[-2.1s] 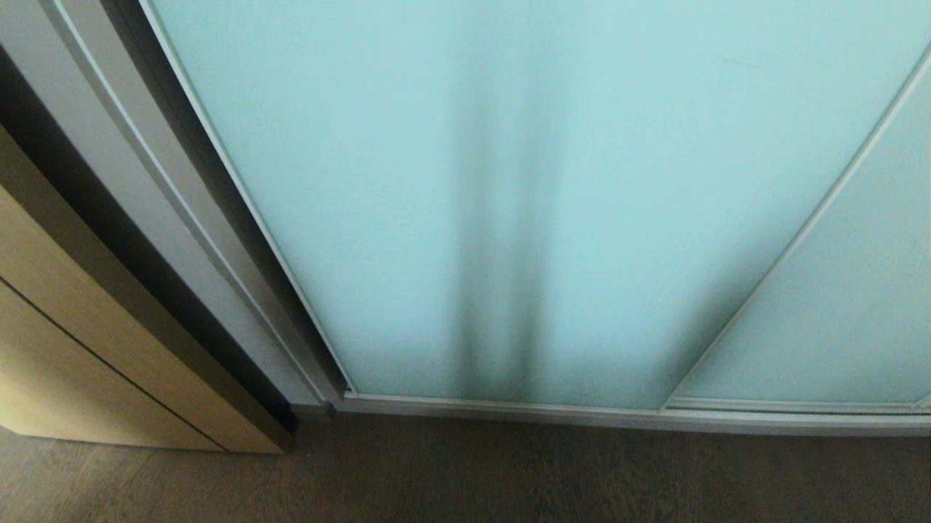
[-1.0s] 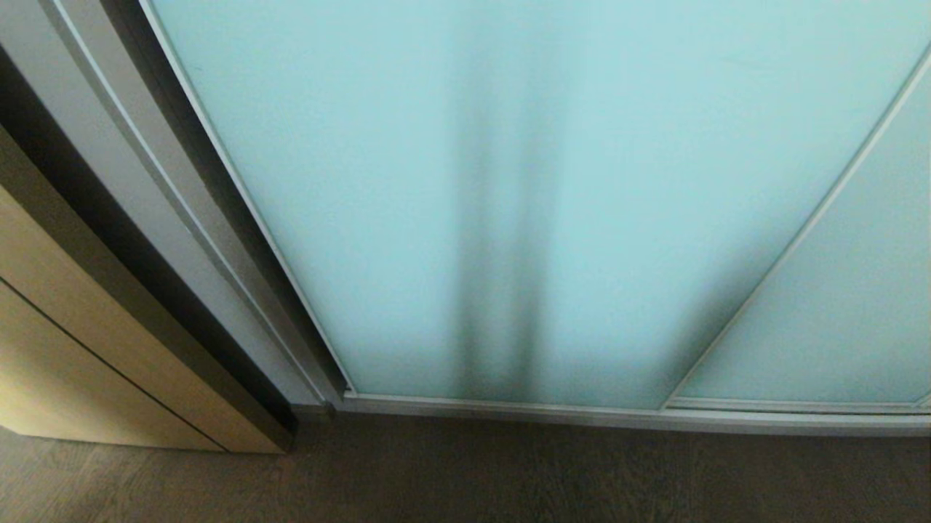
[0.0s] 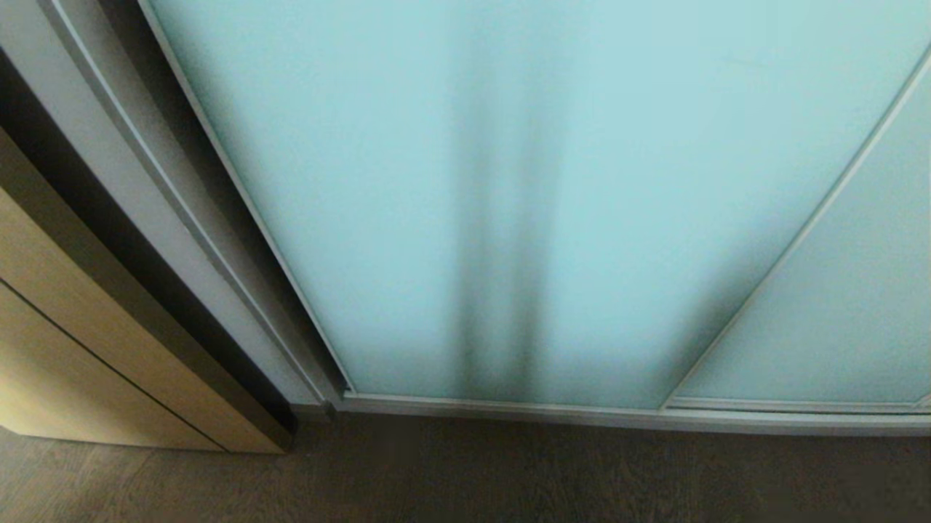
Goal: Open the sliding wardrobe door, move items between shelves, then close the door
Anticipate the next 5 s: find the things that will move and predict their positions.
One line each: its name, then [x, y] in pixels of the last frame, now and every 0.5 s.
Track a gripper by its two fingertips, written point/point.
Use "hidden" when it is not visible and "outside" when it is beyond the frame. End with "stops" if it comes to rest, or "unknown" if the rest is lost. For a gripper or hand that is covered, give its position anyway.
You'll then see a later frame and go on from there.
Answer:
frosted glass sliding door: [519, 183] [519, 183] [519, 183] [519, 183] [519, 183] [519, 183] [524, 183] [551, 184] [615, 190] [669, 196] [722, 203]
robot's left gripper: outside outside [65, 50]/[67, 49] [110, 67]/[111, 67] [144, 79]/[145, 79] [166, 86]/[168, 85] [183, 93]/[184, 93] [226, 89]/[227, 89] [279, 87]/[280, 87] [200, 35]/[202, 35] outside

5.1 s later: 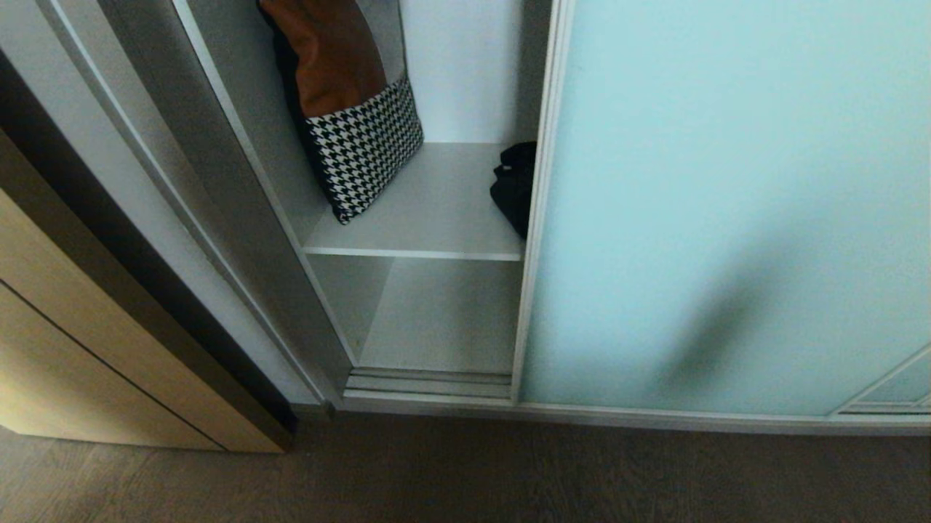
frosted glass sliding door: [736, 205] [765, 215] [794, 225] [817, 238] [829, 252] [835, 266] [841, 280] [844, 287] [855, 309] [866, 326] [873, 342]
black fabric bag: [585, 189] [585, 189] [585, 189] [585, 189] [585, 189] [585, 189] [585, 189] [592, 189] [631, 189] [675, 188] [708, 187]

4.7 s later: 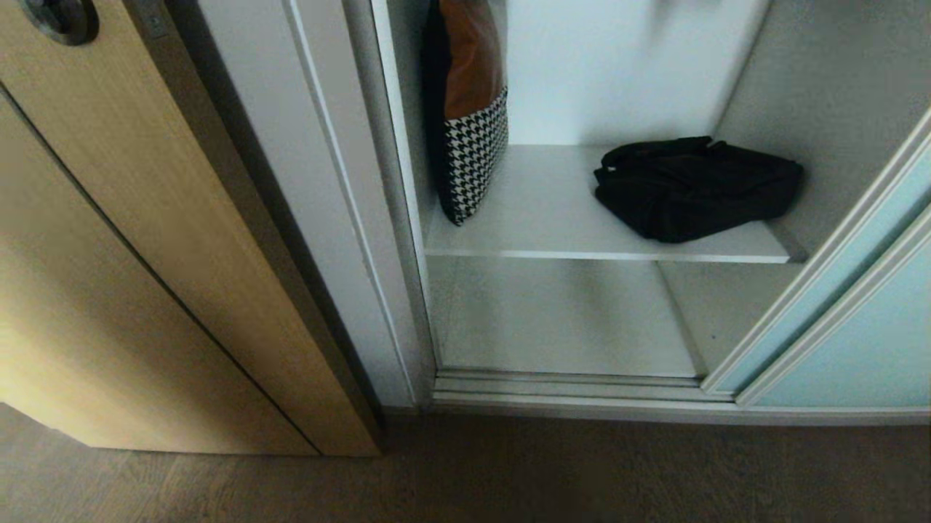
frosted glass sliding door: [870, 336] [876, 347] [874, 346] [880, 378] [886, 411] stops
black fabric bag: [694, 187] [718, 186] [716, 186] [732, 203] [748, 219] stops
robot's right gripper: outside outside outside outside outside outside outside [835, 209]/[901, 215] [755, 245]/[821, 252] [724, 202]/[779, 227] [720, 210]/[761, 248]

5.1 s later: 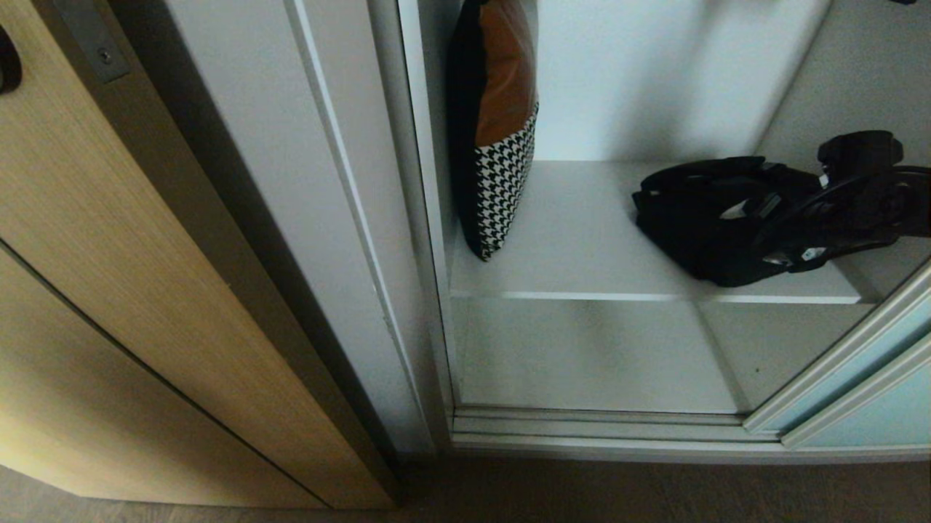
black fabric bag: [748, 219] [750, 218] [751, 219] [751, 224] [751, 230] [790, 238] [812, 246] [826, 301] [840, 364] [847, 420] [839, 449]
robot's right gripper: [723, 209]/[760, 250] [746, 202]/[775, 248] [745, 211]/[763, 241] [742, 227]/[744, 231] [757, 219]/[760, 223] [815, 189]/[818, 194] [866, 174]/[870, 179] outside outside outside outside

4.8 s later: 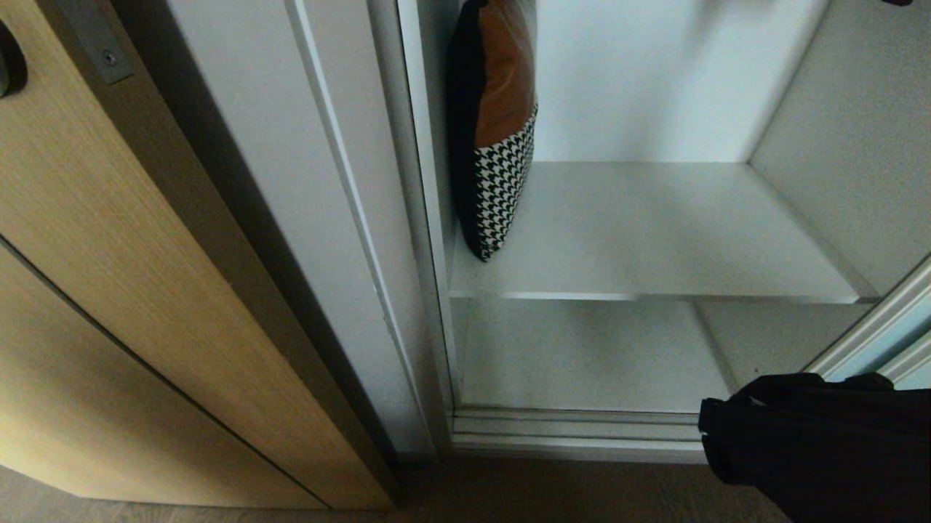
frosted glass sliding door: [886, 411] [885, 405] [879, 376] [876, 349] [873, 323] [874, 320] [877, 313] [881, 306] [885, 293] [891, 282] [896, 268]
black fabric bag: [841, 452] [837, 447] [831, 453] [830, 456] [829, 459] [829, 466] [824, 465] [819, 461] [816, 453] [813, 442] [811, 434]

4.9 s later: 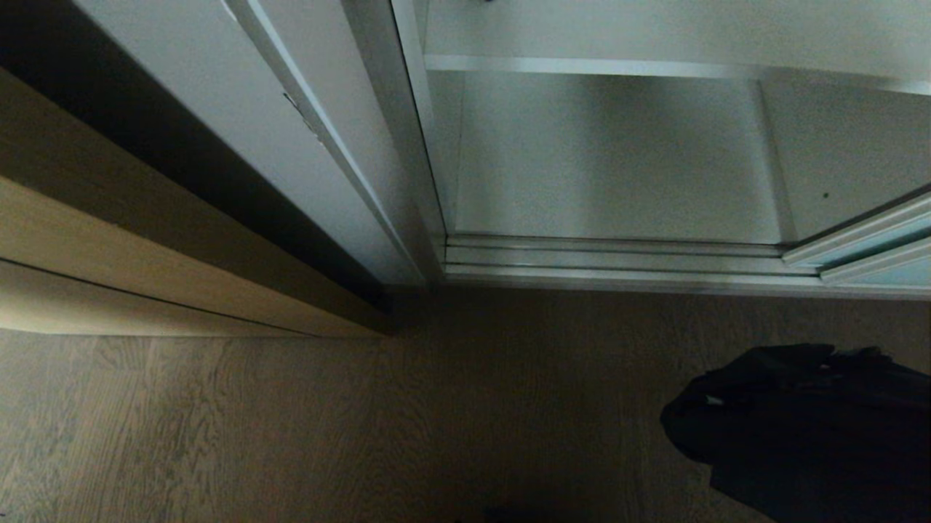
black fabric bag: [812, 433] [810, 438] [805, 413] [796, 362] [791, 332] [787, 326] [779, 308] [769, 275] [759, 250] [753, 222] [743, 211]
robot's right gripper: outside outside outside outside [914, 279]/[916, 284] [885, 290]/[885, 295] [893, 233]/[891, 238] [861, 214]/[859, 219] [834, 193]/[833, 198] [842, 155]/[840, 161] [819, 154]/[818, 159]

